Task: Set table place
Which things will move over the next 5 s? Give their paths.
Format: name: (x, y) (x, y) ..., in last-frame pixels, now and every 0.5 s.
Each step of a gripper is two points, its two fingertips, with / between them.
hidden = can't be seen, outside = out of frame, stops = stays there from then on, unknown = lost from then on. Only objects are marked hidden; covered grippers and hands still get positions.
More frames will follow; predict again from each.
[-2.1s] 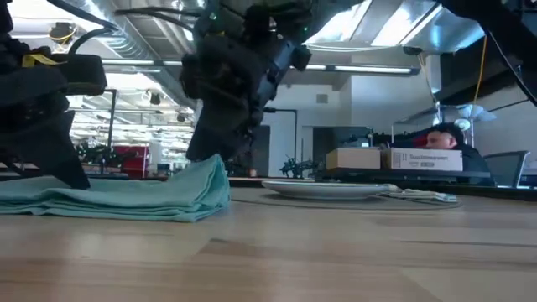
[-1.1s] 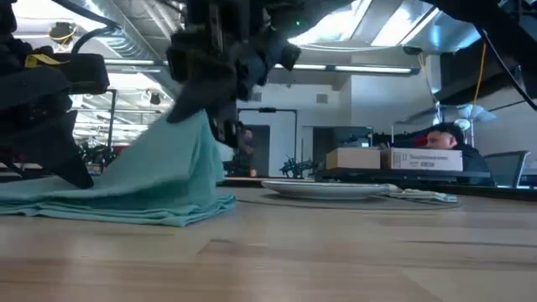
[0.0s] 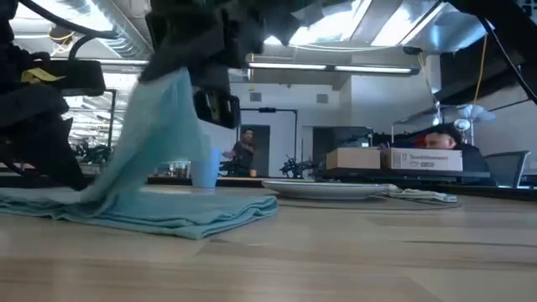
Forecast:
teal cloth napkin: (138, 180) (146, 193) (150, 197) (152, 196) (156, 196) (156, 196) (156, 196) (156, 196) (155, 197) (158, 201) (172, 207)
left gripper: (82, 190)/(86, 186) (81, 189)/(85, 185) (82, 188)/(86, 185) (84, 188)/(88, 185) (85, 188)/(89, 185) (102, 182)/(107, 179) (117, 184)/(122, 180) (111, 185)/(116, 182) (98, 187)/(103, 184) (77, 191)/(84, 187) (71, 193)/(79, 190)
right gripper: (141, 81)/(151, 81) (183, 139)/(192, 139) (208, 164)/(216, 163) (222, 166)/(230, 164) (226, 166)/(234, 164) (215, 137)/(232, 153) (316, 160)/(324, 155) (357, 146)/(381, 144) (390, 145)/(409, 140) (379, 149)/(381, 151) (340, 122)/(334, 144)

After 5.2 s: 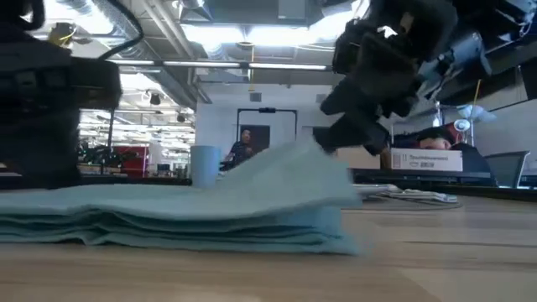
teal cloth napkin: (178, 210) (194, 212) (210, 213) (226, 216) (240, 224) (246, 229) (216, 226) (176, 219) (179, 217) (182, 215) (174, 215)
left gripper: (69, 195)/(77, 191) (85, 194)/(93, 191) (101, 194)/(110, 190) (125, 181)/(126, 179) (181, 117)/(146, 125) (206, 93)/(158, 100) (186, 119)/(168, 115) (175, 136)/(182, 132) (177, 167)/(185, 164) (179, 198)/(187, 195) (163, 205)/(172, 201)
right gripper: (324, 112)/(315, 141) (335, 124)/(336, 147) (347, 137)/(357, 154) (359, 137)/(373, 152) (373, 87)/(369, 122) (374, 95)/(369, 126) (340, 164)/(350, 169) (308, 178)/(318, 179) (314, 167)/(325, 169) (321, 155)/(331, 158) (311, 148)/(321, 151)

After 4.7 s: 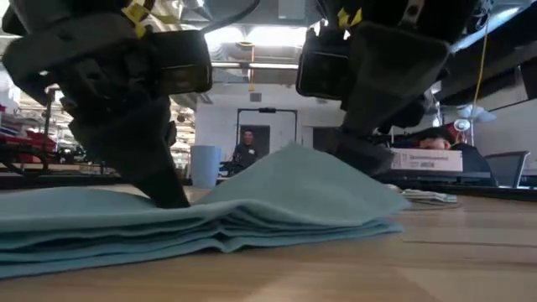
teal cloth napkin: (183, 215) (168, 215) (152, 215) (146, 217) (146, 218) (146, 218) (146, 218) (146, 218) (146, 218) (139, 221) (113, 223)
left gripper: (180, 211)/(188, 207) (153, 201)/(161, 197) (126, 192)/(133, 188) (105, 188)/(115, 182) (128, 176)/(136, 170) (226, 140)/(232, 134) (240, 146)/(245, 140) (238, 145)/(243, 140) (265, 133)/(272, 127) (248, 201)/(256, 199) (211, 199)/(220, 196)
right gripper: (323, 151)/(334, 154) (302, 146)/(313, 150) (282, 141)/(292, 147) (274, 138)/(280, 142) (272, 153)/(278, 157) (271, 170)/(277, 174) (290, 148)/(297, 151) (323, 148)/(328, 151) (373, 133)/(378, 135) (378, 138)/(383, 141) (378, 138)/(383, 141)

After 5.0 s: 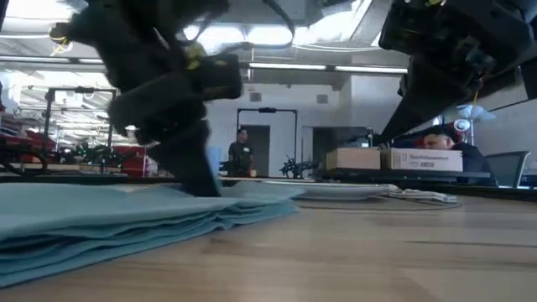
teal cloth napkin: (113, 223) (104, 215) (101, 211) (101, 210) (105, 203) (115, 197) (117, 194) (118, 194) (123, 193) (129, 193) (134, 192)
cutlery with teal and white handles: (418, 195) (418, 195) (418, 195) (418, 195) (418, 195) (418, 195) (418, 195) (418, 195) (420, 195) (425, 196) (433, 197)
left gripper: (211, 199)/(220, 196) (188, 150)/(194, 146) (171, 134)/(176, 130) (158, 195)/(165, 192) (141, 197)/(148, 194) (149, 192)/(155, 190) (162, 171)/(166, 168) (159, 178)/(164, 175) (151, 190)/(156, 188) (154, 190)/(160, 187) (157, 190)/(162, 187)
right gripper: (378, 138)/(383, 141) (383, 140)/(388, 142) (385, 140)/(390, 143) (385, 140)/(390, 143) (385, 140)/(390, 143) (387, 140)/(392, 143) (388, 140)/(393, 143) (384, 139)/(389, 142) (381, 150)/(386, 153) (385, 181)/(391, 184) (391, 206)/(397, 210)

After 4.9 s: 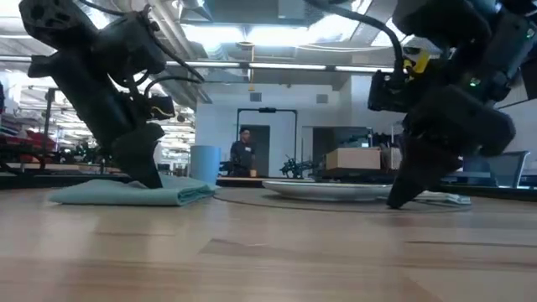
round brown placemat: (339, 200) (348, 202) (349, 202) (352, 204) stops
cutlery with teal and white handles: (429, 196) (446, 199) (447, 199) (451, 200) stops
left gripper: (157, 190)/(162, 187) (157, 190)/(162, 187) (155, 188)/(160, 186) (157, 184)/(162, 180) (162, 183)/(167, 179) (167, 183)/(171, 180) (170, 186)/(175, 184) (173, 186)/(178, 184) (182, 180)/(186, 176) (160, 172)/(165, 169) (76, 183)/(81, 180)
right gripper: (388, 205)/(395, 209) (395, 207)/(402, 212) (383, 206)/(390, 210) (367, 211)/(375, 216) stops

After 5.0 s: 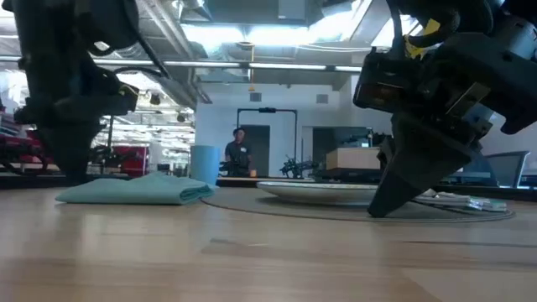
left gripper: (76, 183)/(81, 180) (88, 166)/(94, 162) (92, 155)/(97, 151) (89, 148)/(95, 145) (92, 144)/(97, 141) (123, 133)/(128, 129) (140, 125)/(146, 120) (153, 117)/(159, 112) stops
right gripper: (369, 212)/(378, 217) (367, 192)/(375, 197) (360, 192)/(368, 197) (351, 207)/(358, 212) (334, 181)/(341, 185) (373, 158)/(381, 161) outside outside outside outside outside

